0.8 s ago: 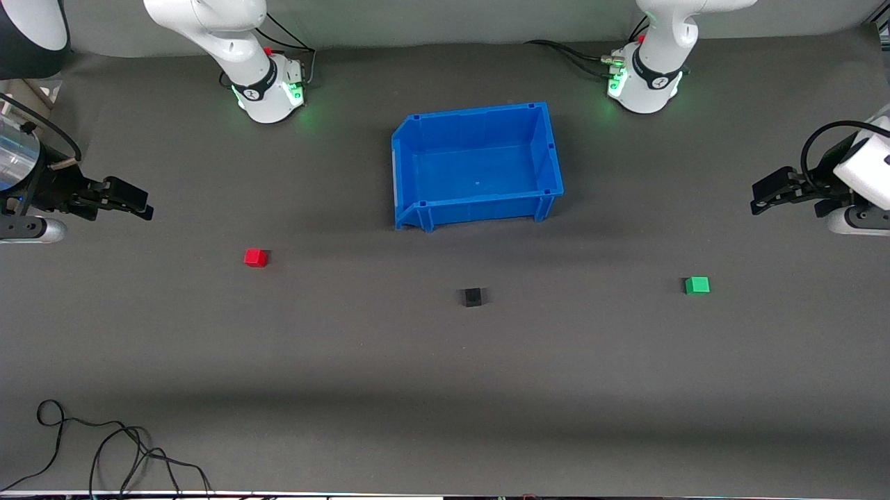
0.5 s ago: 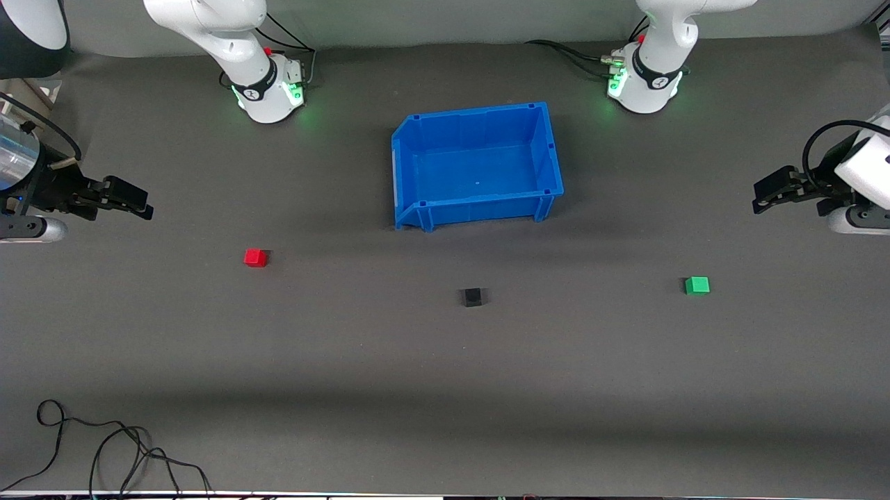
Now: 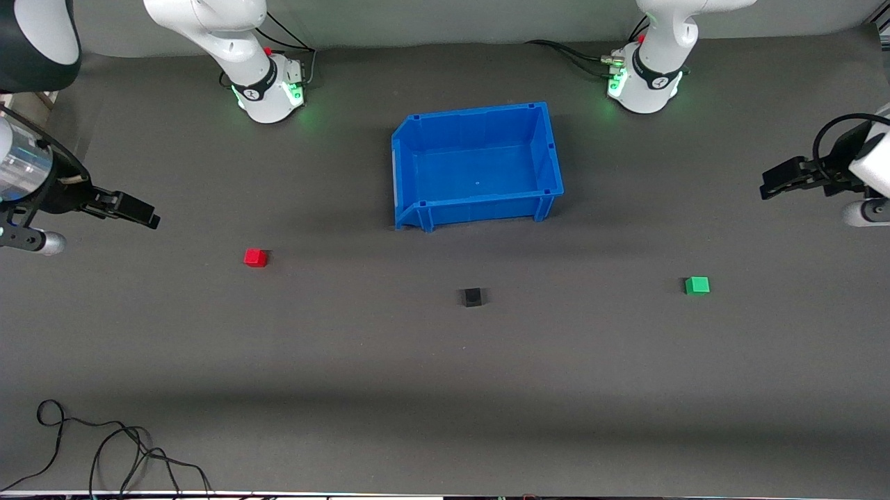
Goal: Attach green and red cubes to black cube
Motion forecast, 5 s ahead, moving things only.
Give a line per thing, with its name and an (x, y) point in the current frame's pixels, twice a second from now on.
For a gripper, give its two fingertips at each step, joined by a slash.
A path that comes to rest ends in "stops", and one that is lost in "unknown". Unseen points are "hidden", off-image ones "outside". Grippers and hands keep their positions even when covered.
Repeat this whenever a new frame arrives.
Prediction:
red cube: (256, 258) (256, 258) (256, 258) (256, 258) (256, 258) (256, 258) (256, 258) (255, 257) (254, 258) (292, 268) (337, 278)
green cube: (697, 285) (697, 285) (697, 285) (697, 285) (697, 285) (697, 285) (697, 285) (699, 291) (689, 303) (597, 312) (528, 314)
robot's left gripper: (765, 194)/(823, 191) (792, 204)/(833, 173) (815, 233)/(821, 185) (777, 260)/(773, 215) (738, 295)/(732, 255) (715, 308)/(710, 270) (705, 306)/(702, 271) (702, 296)/(701, 282) (696, 311)/(695, 297) (600, 336)/(597, 320) (518, 316)/(517, 302)
robot's right gripper: (110, 215)/(157, 224) (141, 238)/(179, 255) (185, 236)/(204, 271) (225, 250)/(228, 288) (245, 244)/(245, 279) (250, 238)/(251, 272) (255, 242)/(256, 269) (252, 242)/(255, 271) (252, 252)/(254, 267) (271, 264)/(273, 279) (351, 275)/(351, 291)

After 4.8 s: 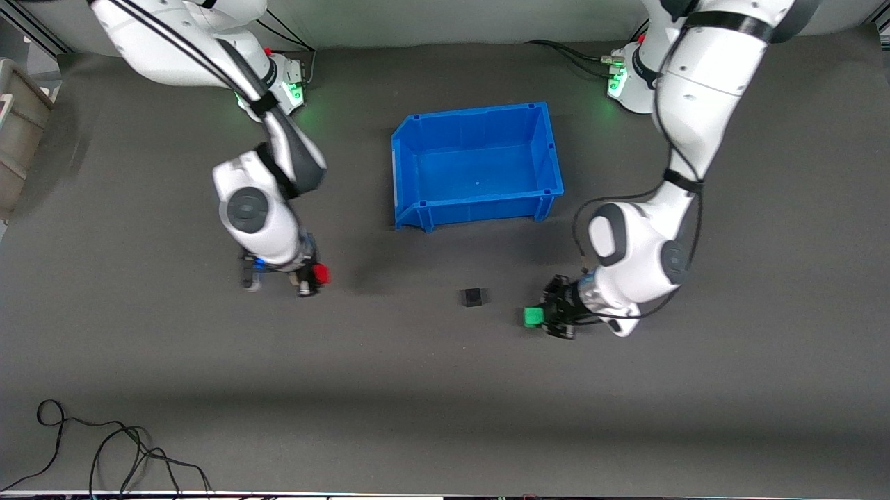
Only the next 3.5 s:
red cube: (320, 275) (368, 283) (415, 291) (453, 297) stops
green cube: (534, 317) (516, 308) (498, 300) (484, 293) stops
robot's left gripper: (539, 326)/(537, 312) (497, 306)/(496, 292) (493, 305)/(492, 291) (486, 301)/(485, 287) (488, 310)/(485, 275) (542, 329)/(540, 290) (655, 311)/(668, 273) (739, 253)/(773, 230)
robot's right gripper: (315, 269)/(316, 285) (402, 284)/(402, 299) (440, 291)/(440, 306) (452, 293)/(451, 308) (453, 288)/(453, 314) (397, 274)/(401, 313) (294, 235)/(313, 269) (213, 225)/(254, 244)

